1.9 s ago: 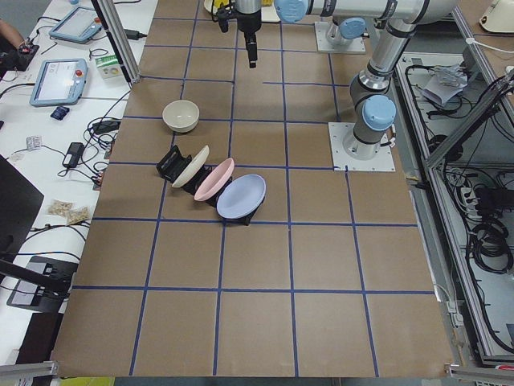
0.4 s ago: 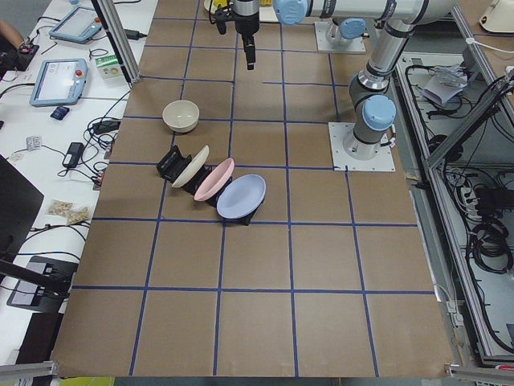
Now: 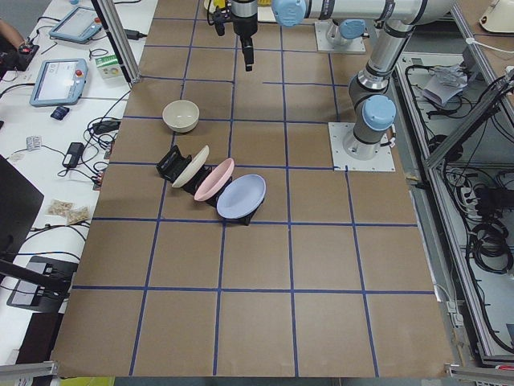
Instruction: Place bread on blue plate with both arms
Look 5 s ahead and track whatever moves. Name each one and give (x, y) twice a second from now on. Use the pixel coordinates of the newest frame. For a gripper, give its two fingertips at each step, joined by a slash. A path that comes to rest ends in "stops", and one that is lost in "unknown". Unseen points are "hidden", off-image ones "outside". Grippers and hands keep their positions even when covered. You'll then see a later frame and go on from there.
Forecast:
blue plate: (241, 196) (241, 196) (241, 196) (241, 196) (241, 196) (241, 196) (241, 196) (241, 196) (243, 194) (245, 192) (251, 184)
right gripper: (249, 71)/(249, 64) (246, 103)/(249, 96) (244, 136)/(250, 129) (254, 186)/(261, 182) (252, 206)/(258, 201) (249, 224)/(255, 218) (249, 227)/(254, 222) (250, 226)/(255, 222) (248, 225)/(253, 220) (245, 223)/(251, 218) (253, 209)/(258, 205)

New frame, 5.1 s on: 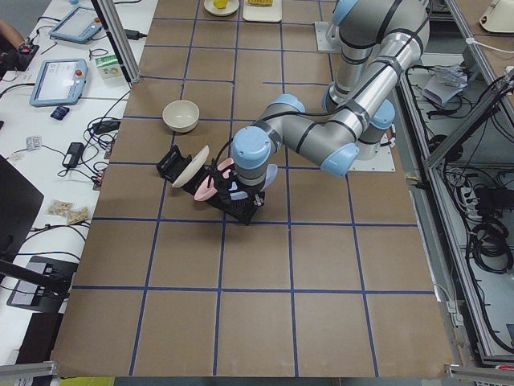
blue plate: (253, 182) (262, 151) (250, 121) (224, 91) (224, 76) (225, 63) (227, 68) (229, 72) stops
right gripper: (255, 205)/(260, 202) (268, 176)/(273, 173) (256, 140)/(261, 137) (229, 99)/(235, 96) (229, 85)/(235, 83) (231, 73)/(235, 72) (232, 78)/(236, 77) (233, 84)/(236, 81) (232, 89)/(235, 85) (227, 95)/(230, 89) (227, 92)/(229, 86)

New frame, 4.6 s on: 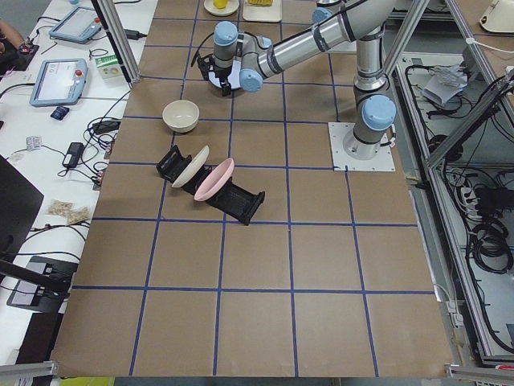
yellow ridged bread: (259, 2) hidden hidden hidden hidden (228, 36) (228, 47) (229, 60) (229, 71) stops
right gripper: (226, 96)/(229, 90) (227, 92)/(229, 86) (228, 88)/(230, 82) (232, 85)/(233, 78) (240, 82)/(241, 75) (248, 79)/(248, 72) stops
left gripper: outside outside outside outside outside (225, 39)/(225, 33) (225, 48)/(225, 42) (225, 60)/(225, 53) (225, 64)/(225, 58) (225, 48)/(225, 43) (224, 38)/(224, 32)

